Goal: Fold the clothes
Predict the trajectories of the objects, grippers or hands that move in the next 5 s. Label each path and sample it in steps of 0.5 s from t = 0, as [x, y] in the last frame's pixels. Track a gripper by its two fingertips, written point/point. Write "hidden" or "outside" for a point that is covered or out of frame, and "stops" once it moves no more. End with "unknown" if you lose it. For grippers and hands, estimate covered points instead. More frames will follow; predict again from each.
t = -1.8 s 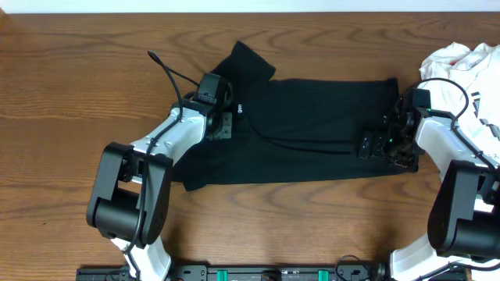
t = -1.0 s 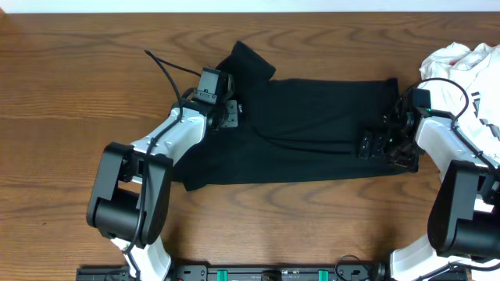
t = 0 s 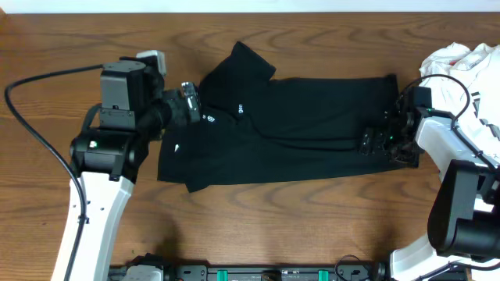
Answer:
robot's left gripper: [161, 95]/[201, 91] [159, 106]/[201, 101] [159, 106]/[201, 101] [159, 106]/[201, 101] [159, 106]/[201, 101] [159, 106]/[201, 101] [159, 106]/[201, 101] [159, 106]/[201, 101] [159, 106]/[201, 101] [159, 106]/[201, 101] [161, 97]/[203, 93]
robot's right gripper: [362, 150]/[395, 161] [374, 133]/[408, 146] [391, 142]/[402, 149] [382, 144]/[398, 154] [385, 149]/[390, 152] [395, 137]/[395, 138] [398, 127]/[400, 128] [393, 120]/[402, 126] [387, 115]/[403, 124] [377, 137]/[388, 142] [378, 110]/[393, 112]

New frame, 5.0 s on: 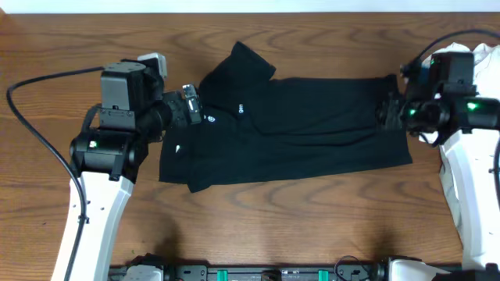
black t-shirt: [281, 128] [281, 128] [281, 128] [281, 128] [282, 128] [282, 132] [284, 151] stops
robot's left gripper: [161, 97]/[203, 93] [189, 101]/[225, 98] [206, 143]/[207, 143] [204, 156]/[206, 156] [205, 159]/[207, 159] [205, 169]/[205, 169] [200, 185]/[201, 185] [190, 111]/[214, 110] [207, 63]/[229, 63] [202, 75]/[222, 77] [203, 82]/[222, 84]
robot's right gripper: [378, 110]/[393, 112] [382, 106]/[396, 109] [375, 143]/[375, 143] [371, 151]/[371, 151] [371, 158]/[371, 158] [374, 168]/[374, 168] [381, 188]/[382, 188] [390, 132]/[396, 135] [389, 120]/[400, 124] [388, 123]/[400, 127] [390, 124]/[402, 128]

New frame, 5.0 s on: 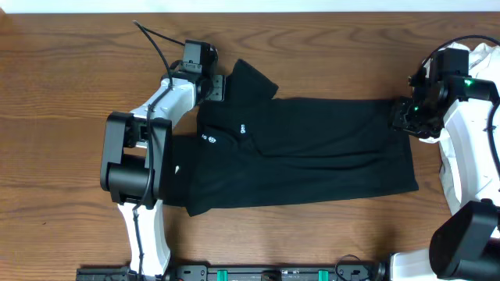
robot's left gripper: [203, 82]/[222, 84] [198, 83]/[215, 85] [190, 85]/[206, 87] [209, 38]/[226, 39] [219, 55]/[234, 57] [220, 65]/[235, 66] [227, 67]/[228, 67] [228, 60]/[229, 60] stops
robot's right gripper: [390, 124]/[402, 128] [390, 125]/[402, 129] [390, 119]/[403, 123] [391, 102]/[407, 107] [391, 102]/[407, 107] [390, 105]/[405, 109] [391, 97]/[411, 102] [408, 91]/[426, 96] [387, 107]/[403, 108] [389, 107]/[396, 105] [387, 103]/[397, 101]

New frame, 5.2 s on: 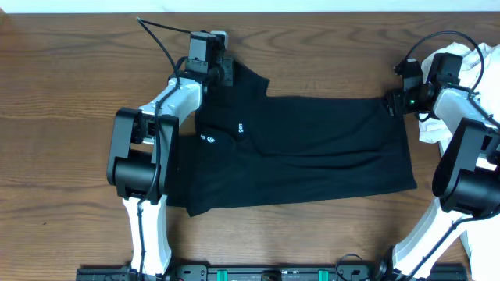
black t-shirt: [281, 149] [281, 149] [281, 149] [281, 149] [281, 149] [282, 149] [283, 152] [282, 160] [279, 166] [276, 170] [273, 172]
robot's left gripper: [228, 62]/[229, 62] [227, 66]/[228, 66] [227, 66]/[227, 66] [227, 65]/[228, 65] [227, 65]/[228, 65] [218, 56]/[219, 56] [209, 84]/[209, 84] [200, 115]/[201, 115] [195, 140]/[196, 140] [181, 157]/[182, 157] [180, 168]/[181, 168]
robot's right gripper: [384, 101]/[402, 98] [375, 103]/[404, 95] [382, 89]/[413, 80] [375, 107]/[399, 100] [383, 106]/[383, 106] [383, 101]/[383, 101] [390, 98]/[390, 98] [385, 114]/[385, 114] [387, 134]/[387, 134] [391, 154]/[391, 154] [391, 171]/[391, 171]

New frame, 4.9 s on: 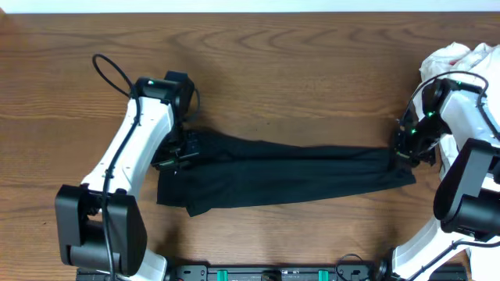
robot's left gripper: [180, 167]/[181, 167] [181, 183]/[182, 183] [178, 183]/[179, 183] [176, 185]/[179, 185] [169, 177]/[185, 174] [195, 144]/[197, 144] [201, 163]/[202, 163] stops
robot's right gripper: [392, 169]/[392, 169] [392, 174]/[392, 174] [394, 182]/[394, 182] [395, 184]/[395, 184] [384, 173]/[402, 182] [360, 149]/[361, 149] [302, 145]/[302, 145] [283, 174]/[283, 174] [283, 194]/[283, 194] [282, 204]/[283, 203] [297, 189]/[297, 189]

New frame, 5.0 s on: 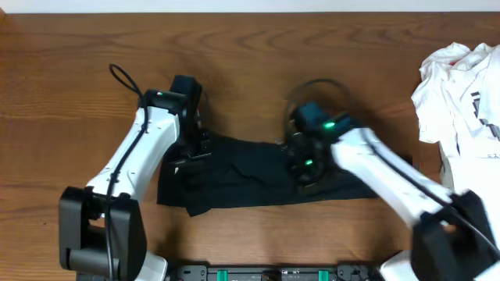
robot's left gripper: [201, 161]/[202, 161] [201, 161]/[202, 161] [201, 161]/[201, 161] [215, 165]/[216, 165] [225, 159]/[226, 158] [224, 160]/[228, 160] stops
robot's right gripper: [297, 189]/[297, 189] [357, 181]/[357, 181] [387, 184]/[387, 184] [391, 179]/[392, 179] [389, 187]/[389, 187] [397, 156]/[408, 162] [398, 159]/[429, 176] [383, 168]/[409, 182] [384, 168]/[413, 182] [384, 168]/[415, 184] [392, 172]/[424, 189]

